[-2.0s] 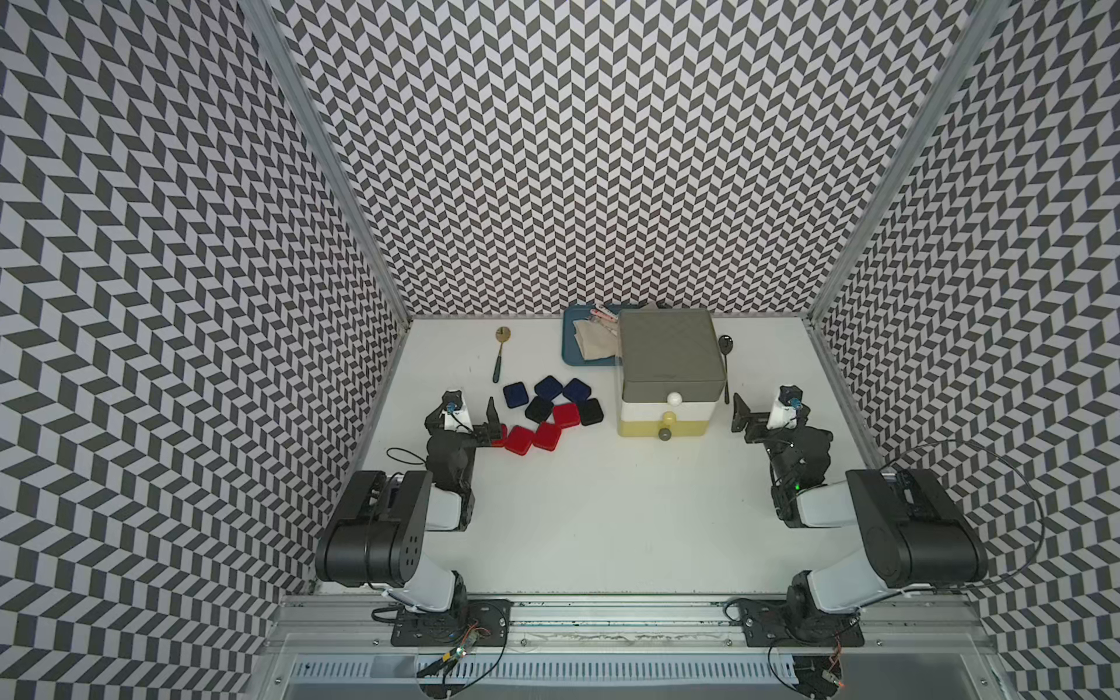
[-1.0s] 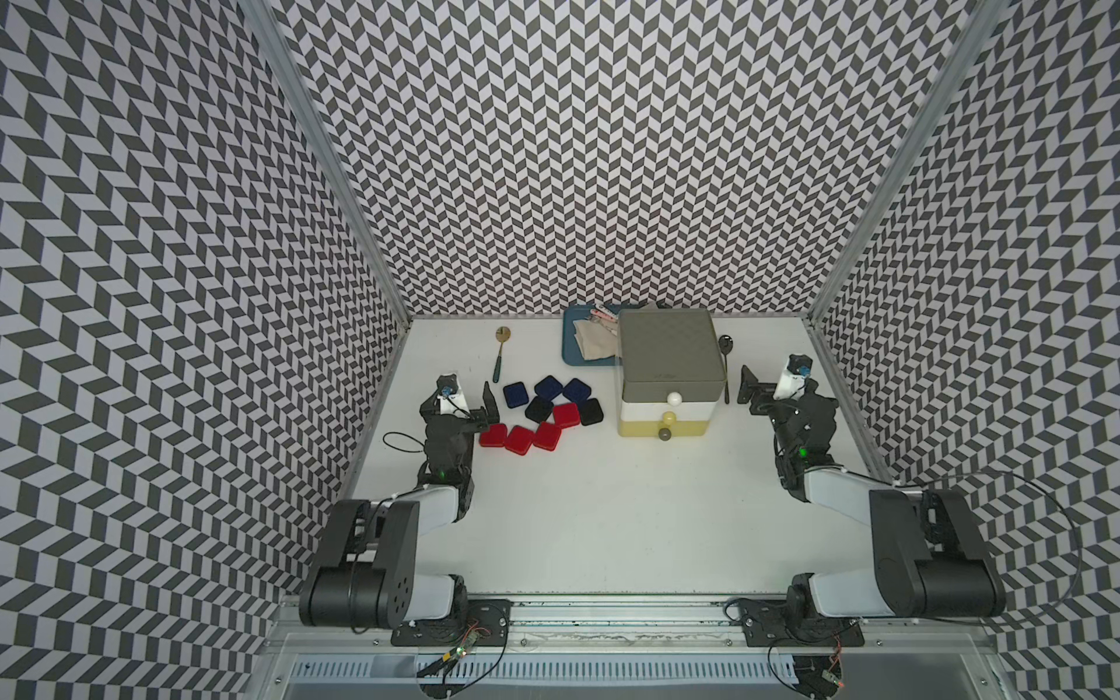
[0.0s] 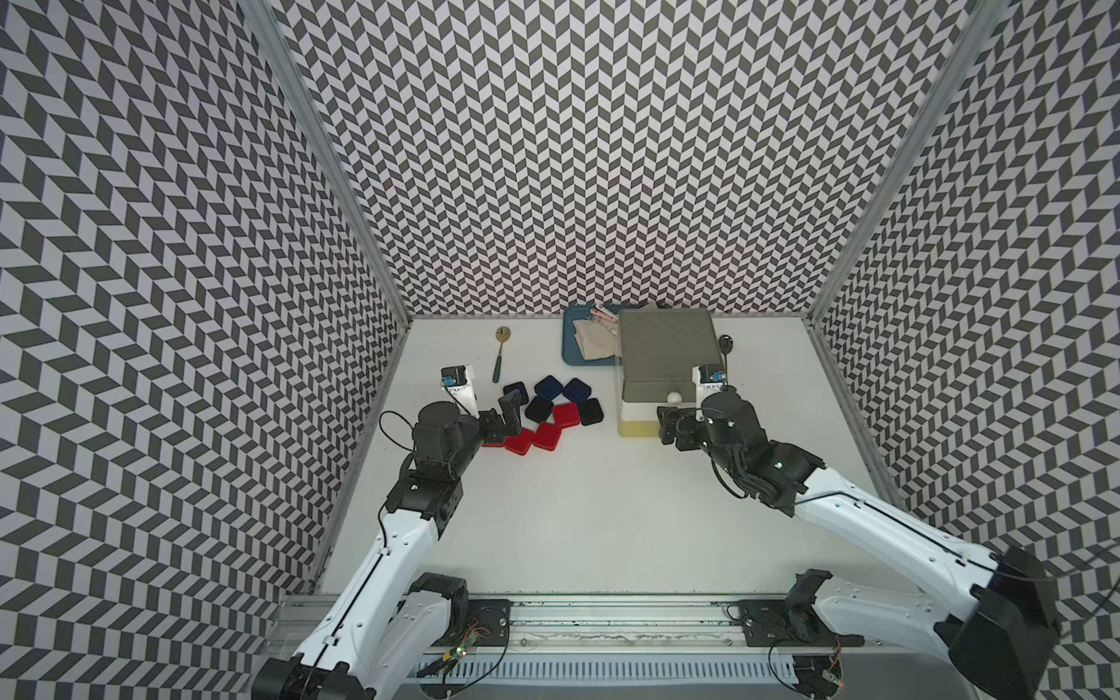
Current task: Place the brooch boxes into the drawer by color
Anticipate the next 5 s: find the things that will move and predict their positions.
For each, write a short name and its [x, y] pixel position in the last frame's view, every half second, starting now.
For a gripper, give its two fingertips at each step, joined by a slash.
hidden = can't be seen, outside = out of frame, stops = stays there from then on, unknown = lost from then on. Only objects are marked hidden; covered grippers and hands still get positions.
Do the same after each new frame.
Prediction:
grey drawer with white knob: [670, 362] [670, 362] [670, 362] [670, 362] [670, 362] [671, 375] [674, 391] [676, 406] [678, 415] stops
robot's right gripper: [659, 408]/[702, 406] [656, 399]/[693, 398] [661, 401]/[695, 399] [661, 401]/[690, 399] [666, 402]/[681, 401] [670, 416]/[684, 415] [667, 437]/[680, 436] [671, 454]/[685, 453] [670, 466]/[684, 464] [671, 473]/[685, 472] [667, 483]/[693, 479]

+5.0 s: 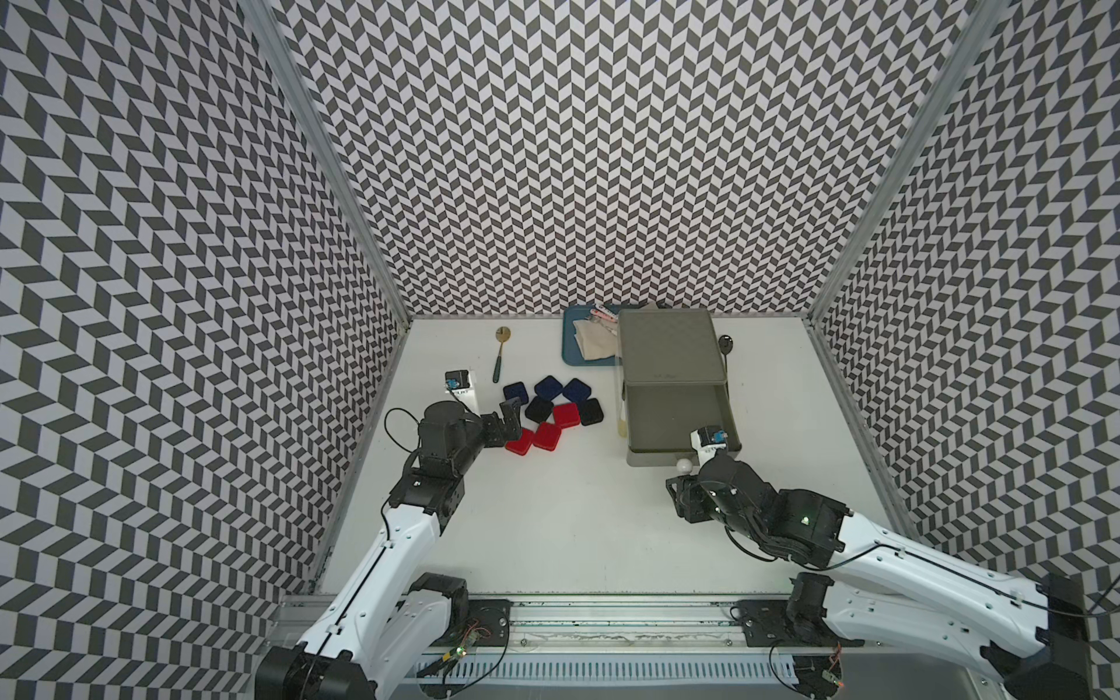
red brooch box: [493, 436] [493, 436] [493, 436] [493, 436] [493, 436] [491, 439] hidden hidden [565, 409] [559, 408] [550, 407]
robot's left gripper: [476, 405]/[518, 401] [448, 401]/[489, 387] [460, 435]/[499, 421] [479, 436]/[516, 425] [476, 431]/[511, 423] [476, 439]/[506, 433] [475, 430]/[501, 425] [535, 357]/[551, 360] [573, 395]/[568, 423] [545, 379]/[560, 415] [536, 377]/[554, 415]
robot's right gripper: [666, 483]/[693, 480] [672, 481]/[703, 472] [671, 484]/[702, 473] [675, 484]/[706, 473] [678, 487]/[709, 476] [677, 489]/[708, 479] [669, 481]/[704, 468] [660, 455]/[674, 412] [660, 451]/[661, 405] [610, 431]/[596, 421] [590, 401]/[571, 404]

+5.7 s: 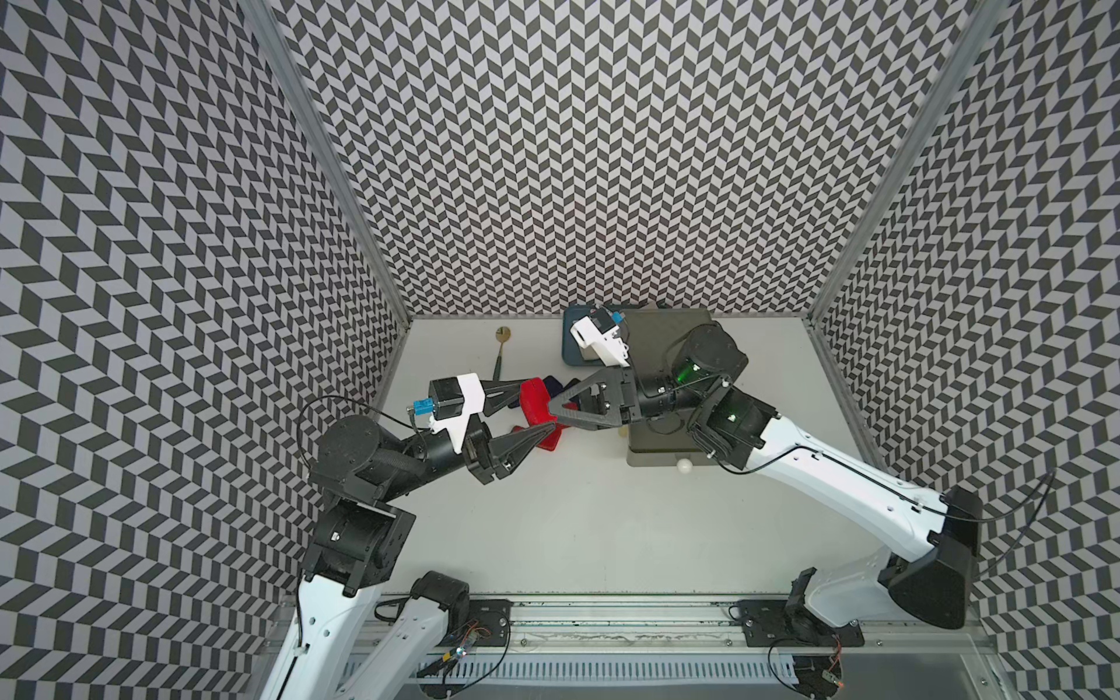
red brooch box: [537, 404] [539, 406] [552, 404] [607, 369] [646, 400] [649, 419] [645, 429] stops
robot's left gripper: [536, 381]/[554, 420] [538, 385]/[556, 424] [535, 375]/[562, 438] [508, 359]/[549, 403] [510, 361]/[553, 388] [508, 371]/[550, 397] [509, 375]/[551, 400] [508, 375]/[551, 399] [501, 388]/[544, 391] [486, 419]/[525, 414] [500, 433]/[540, 440]
robot's right gripper: [551, 405]/[541, 411] [542, 404]/[535, 411] [541, 407]/[535, 412] [601, 369]/[613, 366] [643, 408]/[668, 402] [642, 424]/[667, 418] [635, 432]/[660, 426] [631, 431]/[662, 425] [651, 379]/[688, 372] [681, 377]/[724, 367] [686, 383]/[730, 374]

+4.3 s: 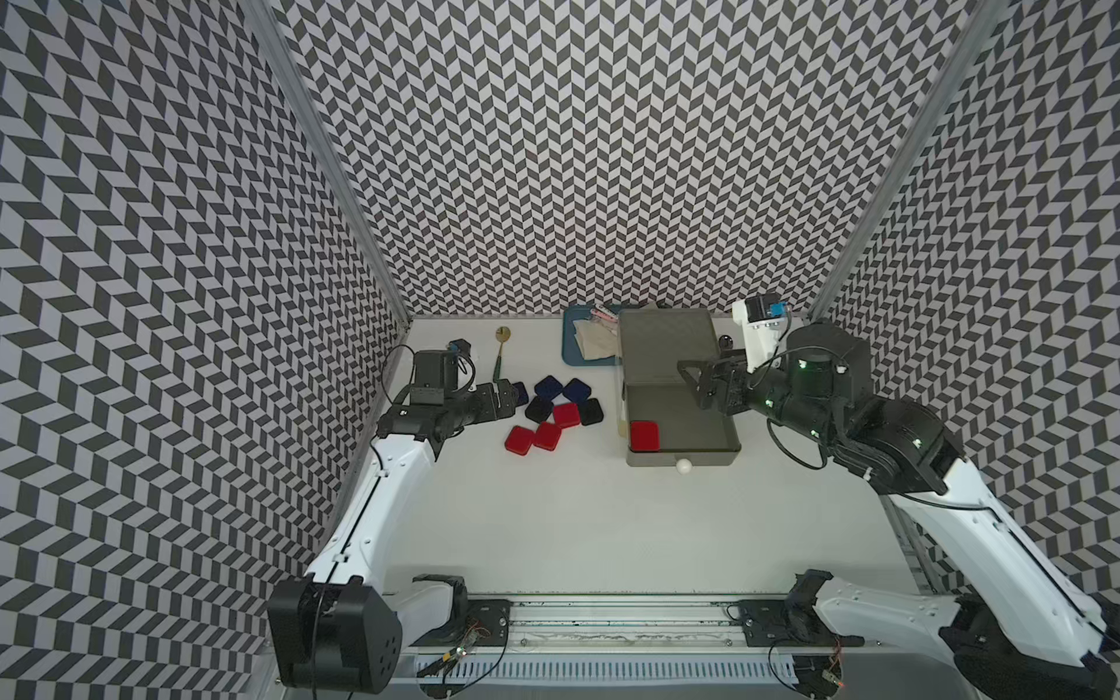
red brooch box: [520, 441] [520, 441] [520, 441] hidden hidden hidden hidden [527, 411] [566, 390] [565, 406] [561, 410]
robot's left gripper: [477, 402]/[519, 394] [497, 419]/[537, 422] [497, 436]/[536, 444] [497, 442]/[535, 450] [498, 449]/[531, 455] [499, 442]/[531, 447] [503, 443]/[525, 447] [507, 419]/[531, 424] [563, 387]/[583, 406] [568, 401]/[583, 431] [564, 398]/[579, 431]
robot's right gripper: [679, 364]/[721, 355] [681, 382]/[724, 373] [687, 387]/[731, 377] [688, 389]/[731, 380] [689, 393]/[733, 384] [688, 394]/[732, 385] [687, 394]/[731, 385] [680, 399]/[721, 387] [673, 393]/[702, 374] [627, 437]/[618, 414] [586, 430]/[580, 415]

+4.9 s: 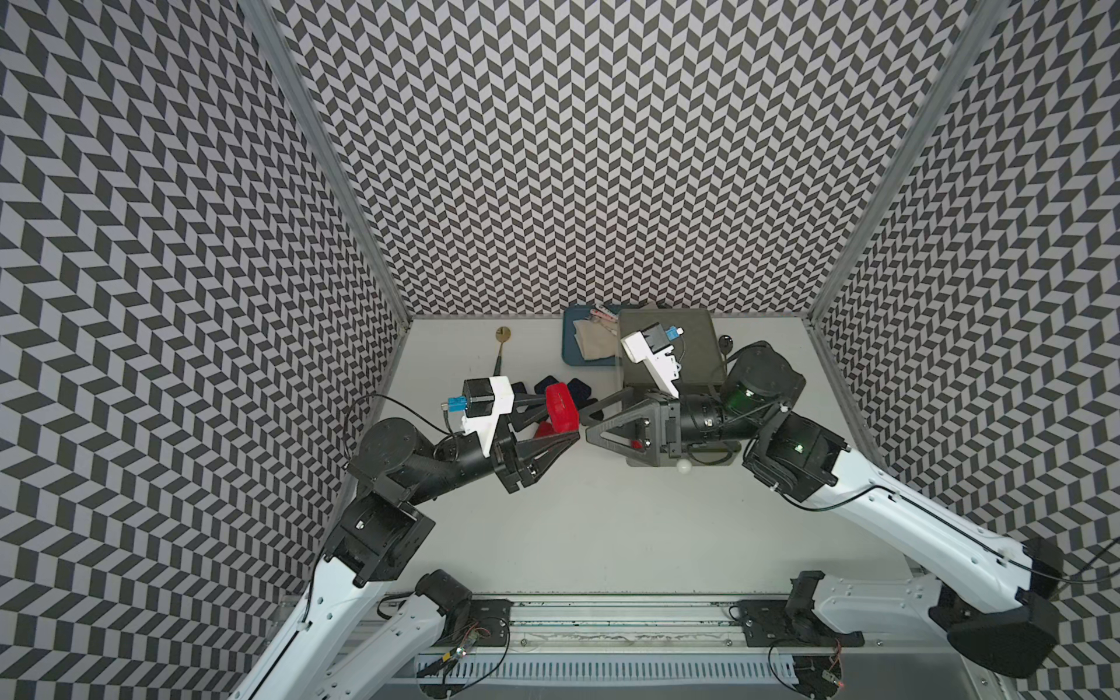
red brooch box: [562, 409] [559, 411] [557, 410] [552, 412] [546, 415] [597, 387] [677, 420] [677, 420] [675, 429] stops
robot's left gripper: [564, 398]/[579, 431] [562, 399]/[577, 432] [563, 400]/[577, 434] [559, 402]/[574, 437] [555, 398]/[579, 455] [541, 389]/[574, 441] [537, 385]/[575, 426] stops
robot's right gripper: [588, 434]/[579, 418] [571, 406]/[567, 398] [557, 415]/[556, 411] [553, 417]/[549, 415] [546, 419]/[542, 420] [588, 391]/[597, 389] [662, 424]/[695, 419] [668, 425]/[702, 418] [662, 430]/[698, 423] [667, 411]/[699, 404] [683, 404]/[684, 404]

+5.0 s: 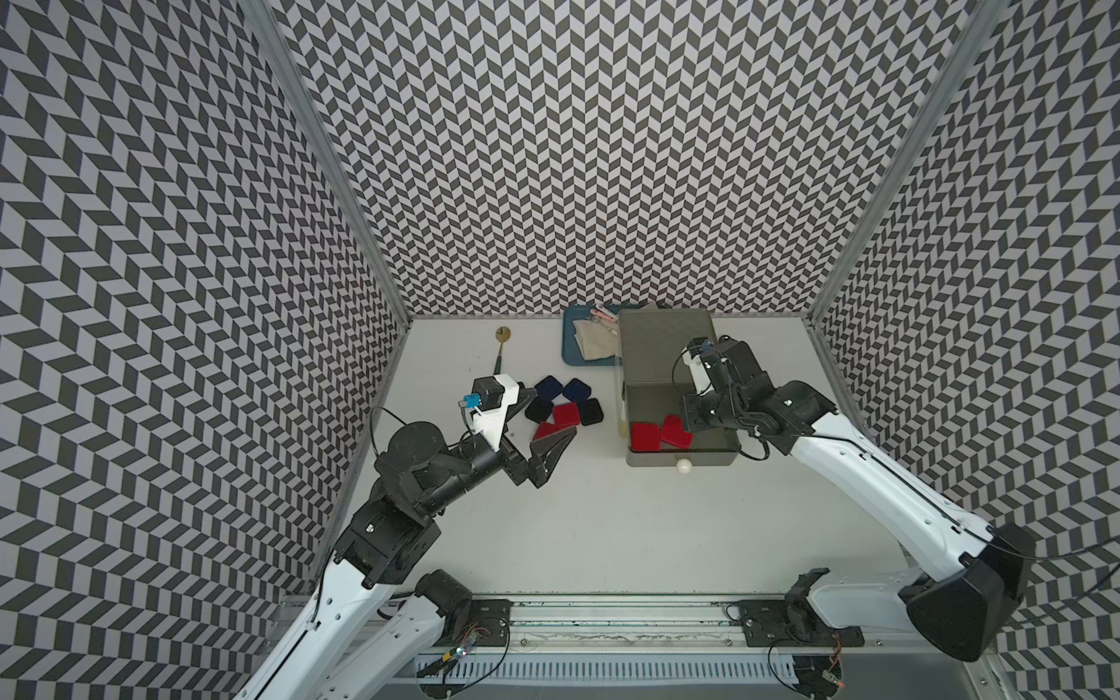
robot's left gripper: [538, 392]/[577, 430] [535, 394]/[575, 429] [534, 394]/[574, 429] [525, 393]/[569, 417] [518, 422]/[561, 427] [526, 435]/[563, 437] [527, 437]/[561, 440] [527, 437]/[561, 440] [531, 440]/[559, 443] stops
robot's right gripper: [683, 404]/[684, 404] [677, 408]/[679, 408] [675, 421]/[677, 420] [667, 406]/[694, 399] [718, 373]/[754, 362] [711, 394]/[747, 383] [710, 395]/[746, 384] [708, 396]/[746, 385] stops

